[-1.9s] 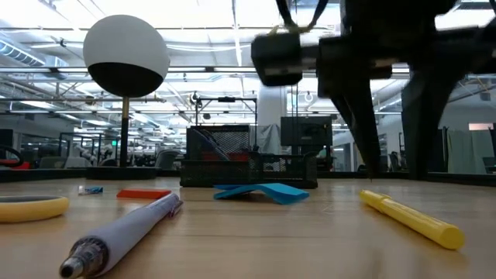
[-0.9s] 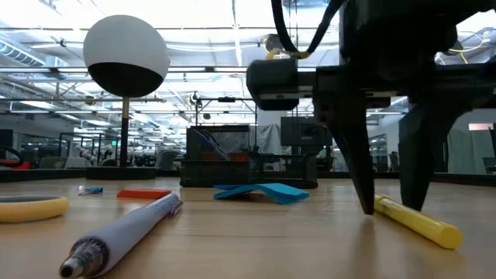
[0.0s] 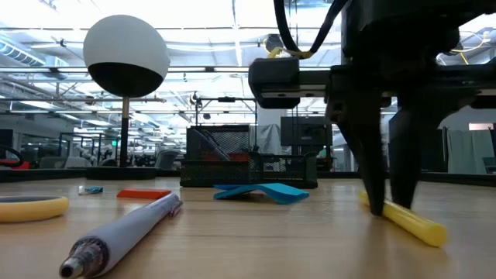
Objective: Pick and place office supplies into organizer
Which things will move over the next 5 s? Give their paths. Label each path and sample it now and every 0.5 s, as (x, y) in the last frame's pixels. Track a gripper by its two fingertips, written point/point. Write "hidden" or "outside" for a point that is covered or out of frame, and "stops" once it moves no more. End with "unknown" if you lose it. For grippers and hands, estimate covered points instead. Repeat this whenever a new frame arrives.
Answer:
yellow highlighter: (401, 217) (298, 108) (229, 71) (204, 45) (208, 27) (217, 21) (228, 18) (237, 15) stops
robot's left gripper: outside outside outside outside outside outside (208, 15)/(213, 7) outside outside outside outside
robot's right gripper: (389, 197)/(389, 197) (311, 105)/(311, 105) (221, 50)/(221, 50) (196, 56)/(196, 56) (202, 32)/(202, 32) (239, 6)/(239, 6) (240, 11)/(240, 11) (240, 10)/(240, 10) outside stops

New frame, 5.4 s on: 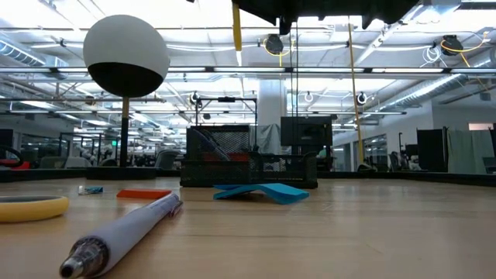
yellow highlighter: (236, 13) (230, 14) (228, 8) (227, 2) hidden hidden hidden hidden (247, 2) (236, 31) (246, 56)
robot's left gripper: outside outside outside outside outside outside outside (250, 7)/outside outside (210, 4)/outside (197, 13)/(201, 0)
robot's right gripper: (238, 0)/(239, 2) (244, 9)/(245, 11) (260, 15)/(260, 11) outside outside (233, 8)/outside outside outside outside (231, 16)/(232, 16) (248, 41)/(248, 42)

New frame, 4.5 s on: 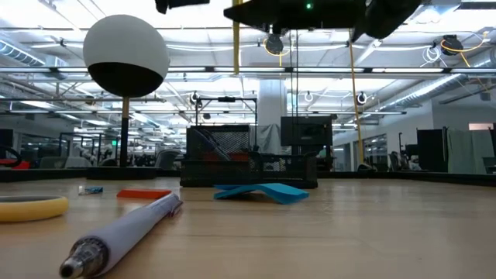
yellow highlighter: (236, 31) (246, 56) (250, 78) (241, 95) (230, 112) (223, 128) (216, 143) stops
robot's left gripper: (210, 4)/outside (197, 13)/(201, 0) (197, 20)/(201, 8) (197, 21)/(201, 9) (197, 21)/(201, 10) (197, 22)/(201, 11) (197, 23)/(201, 14) (201, 15)/(199, 5) (192, 26)/(179, 21) (181, 32)/(158, 27) (199, 49)/(151, 49)
robot's right gripper: (231, 16)/(232, 16) (248, 41)/(248, 42) (247, 66)/(247, 66) (235, 78)/(236, 79) (230, 90)/(230, 91) (229, 83)/(232, 87) (236, 53)/(237, 57) (241, 51)/(242, 54) stops

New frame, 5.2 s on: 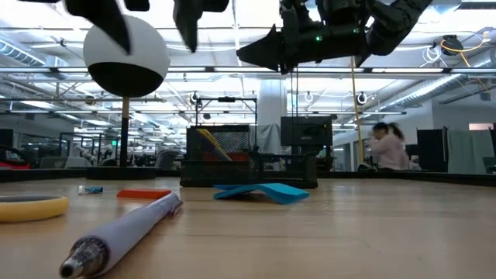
lavender pen: (126, 233) (126, 233) (126, 233) (126, 233) (126, 233) (122, 230) (172, 215) (196, 182) (231, 86) (226, 12) (223, 6)
robot's left gripper: (193, 52)/(133, 54) (176, 124)/(104, 132) (189, 146)/(118, 157) (199, 149)/(131, 157) (195, 209)/(125, 218) (157, 216)/(139, 218) (157, 216)/(148, 216) (176, 172)/(169, 173) (201, 97)/(197, 98) (207, 25)/(205, 25) (202, 22)/(201, 21)
robot's right gripper: (243, 54)/(244, 57) (250, 55)/(251, 58) (250, 54)/(251, 57) (250, 55)/(251, 58) (250, 56)/(251, 59) (250, 55)/(251, 58) (250, 55)/(251, 58) (257, 47)/(257, 50) (263, 46)/(264, 49) (263, 43)/(263, 46) (277, 50)/(279, 48)

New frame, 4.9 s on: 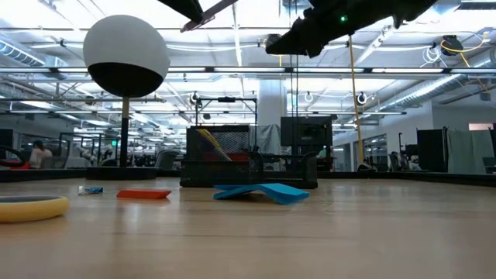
lavender pen: (222, 5) (229, 9) (233, 4) hidden hidden hidden hidden hidden hidden hidden (274, 10)
robot's left gripper: (202, 21)/(200, 21) (205, 28)/(205, 27) (218, 19)/(219, 18) outside outside outside outside outside outside outside outside
robot's right gripper: (270, 49)/(272, 48) (292, 32)/(294, 26) (292, 19)/(291, 10) (275, 3)/outside outside outside outside outside outside outside outside

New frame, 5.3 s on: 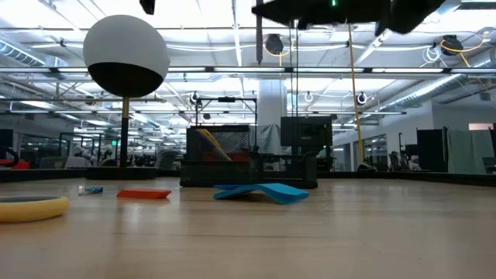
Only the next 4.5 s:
lavender pen: (259, 23) (261, 49) (253, 74) (245, 91) (235, 105) (220, 147) stops
robot's left gripper: outside (190, 3)/outside (190, 8)/(189, 3) (190, 10)/(190, 5) (190, 10)/(190, 5) (190, 10)/(190, 5) (190, 11)/(189, 6) (189, 10)/(188, 6) (185, 9)/(183, 6) (201, 14)/(199, 14)
robot's right gripper: (257, 11)/(257, 11) (266, 45)/(267, 45) (252, 67)/(252, 68) (238, 85)/(238, 85) (235, 91)/(235, 91) (234, 92)/(236, 95) (236, 79)/(238, 81) (251, 50)/(252, 52) (257, 38)/(256, 39) (259, 49)/(261, 49)

